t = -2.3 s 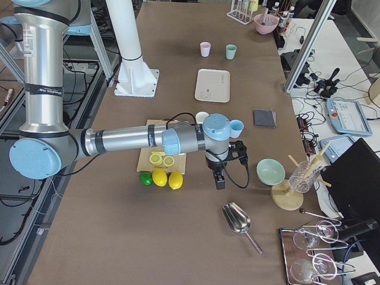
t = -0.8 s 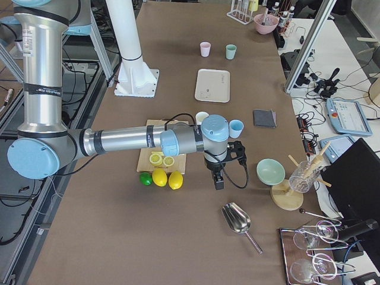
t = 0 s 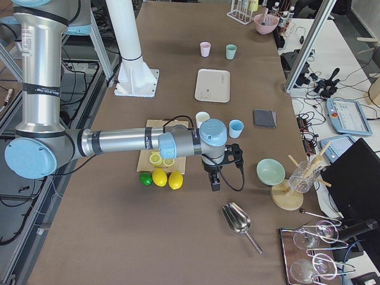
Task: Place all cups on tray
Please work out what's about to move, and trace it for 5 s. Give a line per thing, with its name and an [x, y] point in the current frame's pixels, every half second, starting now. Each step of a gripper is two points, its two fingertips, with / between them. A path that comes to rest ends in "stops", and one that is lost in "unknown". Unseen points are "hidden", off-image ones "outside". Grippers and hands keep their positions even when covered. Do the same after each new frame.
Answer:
cream cup: [202, 121] hidden hidden hidden [202, 121] [202, 121] [203, 118] [204, 113] [207, 96] hidden hidden
pink cup: [205, 49] [205, 49] [205, 49] [205, 49] [205, 49] [205, 49] [205, 49] [205, 49] [205, 49] [205, 52] [205, 58]
left gripper: [216, 191]/[216, 189] [216, 175]/[215, 173] [215, 159]/[214, 157] [213, 143]/[212, 141] [210, 132]/[210, 130] [206, 132]/[206, 129] [205, 127]/[205, 124] [207, 117]/[207, 114] [208, 100]/[208, 97] [213, 96]/[213, 93] [222, 104]/[222, 101]
right gripper: outside outside outside outside [217, 24]/[217, 23] [217, 30]/[217, 28] [215, 35]/[215, 33] [212, 40]/[212, 38] [208, 44]/[208, 42] [206, 49]/[206, 47] [206, 56]/[206, 54]

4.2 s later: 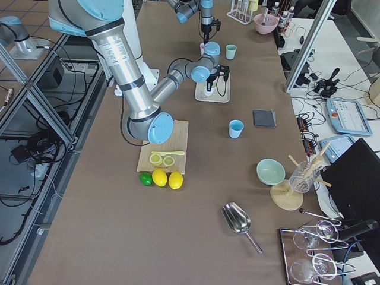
blue cup: [236, 129] [236, 129] [236, 129] [236, 129] [236, 129] [236, 128] [235, 126] [232, 118] [226, 103] [221, 91] [221, 91]
pink cup: [205, 49] [205, 55] [206, 61] [206, 67] stops
left gripper: [209, 91]/[209, 89] [217, 100]/[217, 97] [226, 108]/[226, 105] [234, 117]/[234, 115] [244, 134]/[244, 132] [243, 138]/[243, 136] [239, 132]/[239, 130] [234, 122]/[234, 119] [227, 106]/[227, 103] [222, 94]/[222, 91] [224, 94]/[224, 92]
right gripper: [206, 46]/[206, 44] [206, 52]/[206, 50] [206, 59]/[206, 57] [207, 65]/[207, 63] [207, 68]/[207, 65] [209, 66]/[209, 64] [219, 55]/[219, 53] [226, 49]/[226, 48] [229, 48]/[229, 47] stops

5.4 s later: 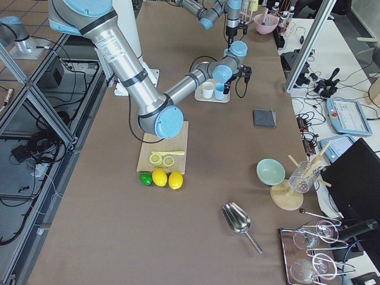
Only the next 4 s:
green cup: [229, 55] [224, 64] [223, 68] [222, 71] stops
left gripper: [226, 94]/[226, 92] [229, 104]/[229, 102] [230, 112]/[230, 110] [230, 122]/[230, 120] [230, 142]/[230, 140] [230, 163]/[230, 160] [228, 174]/[228, 172] [224, 180]/[224, 178] [220, 186]/[220, 184]
right gripper: [229, 52]/[229, 50] [224, 61]/[224, 58] [223, 64]/[223, 62] [222, 67]/[222, 65] outside outside outside outside outside

